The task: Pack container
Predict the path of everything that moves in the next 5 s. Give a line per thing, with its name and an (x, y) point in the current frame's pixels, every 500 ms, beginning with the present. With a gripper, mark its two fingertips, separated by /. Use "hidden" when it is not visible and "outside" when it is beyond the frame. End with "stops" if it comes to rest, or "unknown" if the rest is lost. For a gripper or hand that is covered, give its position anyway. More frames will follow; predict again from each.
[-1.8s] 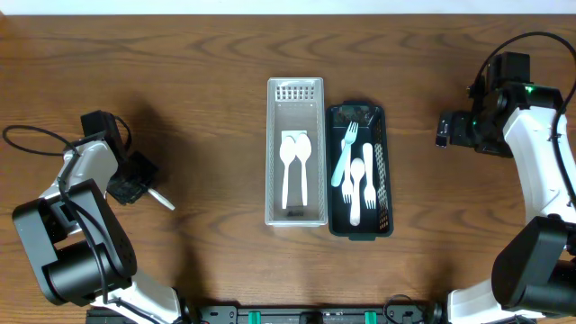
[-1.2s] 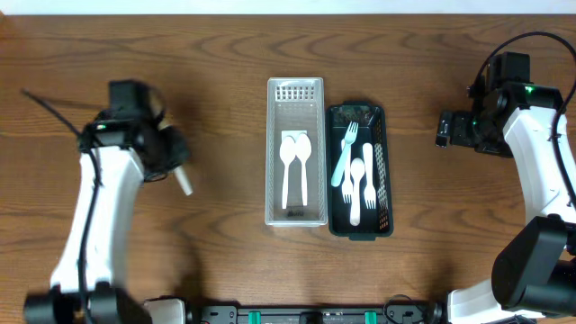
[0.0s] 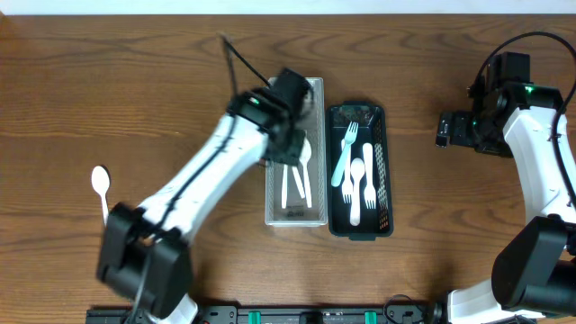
white plastic spoon: (104, 200) hidden (104, 200) (104, 200) (104, 200) (113, 194) (140, 167) (186, 144) (283, 141) (298, 163) (301, 165)
robot's left gripper: (278, 145)/(297, 154) (108, 126)/(143, 121) (103, 180)/(130, 170) (82, 198)/(109, 183) (97, 205)/(124, 191) (111, 198)/(113, 196) (125, 196)/(125, 195) (199, 117)/(200, 117) (299, 134)/(300, 135) (291, 146)/(307, 155) (224, 77)/(268, 95)
robot's right gripper: (440, 139)/(486, 147) (440, 138)/(486, 147) (439, 139)/(485, 147) (439, 139)/(484, 147) (439, 139)/(484, 147) (439, 139)/(484, 147) (439, 139)/(485, 147) (439, 138)/(485, 146) (439, 139)/(484, 148) (439, 139)/(485, 147) (442, 97)/(487, 104)

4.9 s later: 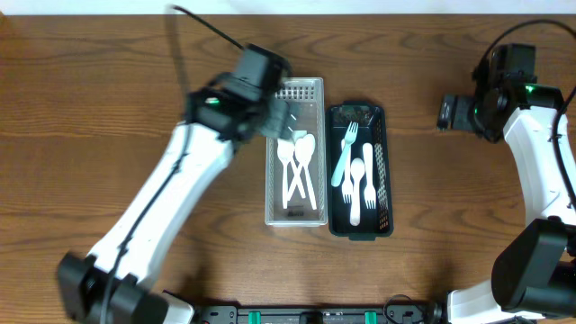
robot's left gripper: (248, 96)/(289, 117) (146, 51)/(196, 59) (98, 89)/(159, 91) (123, 168)/(176, 166) (124, 168)/(177, 166) (125, 168)/(177, 167) (125, 168)/(177, 167) (125, 168)/(177, 166) (125, 168)/(177, 166) (125, 168)/(177, 166) (121, 174)/(177, 173)
robot's right gripper: (442, 115)/(487, 123) (447, 56)/(495, 61) (453, 84)/(509, 86) (433, 151)/(484, 155) (423, 195)/(469, 197) (428, 206)/(477, 209) (440, 181)/(496, 182) (425, 176)/(477, 175) (421, 180)/(471, 179) stops

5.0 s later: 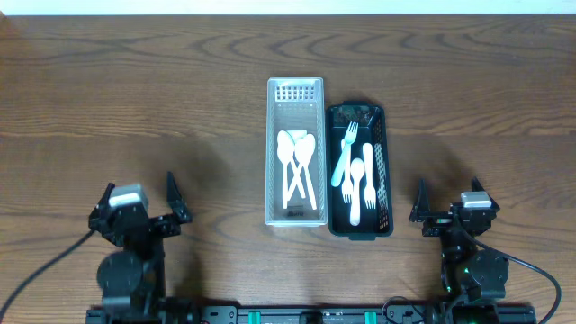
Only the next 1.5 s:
robot's left gripper: (121, 174)/(177, 173) (160, 172)/(210, 182) (170, 176)/(218, 187) (174, 176)/(221, 188)

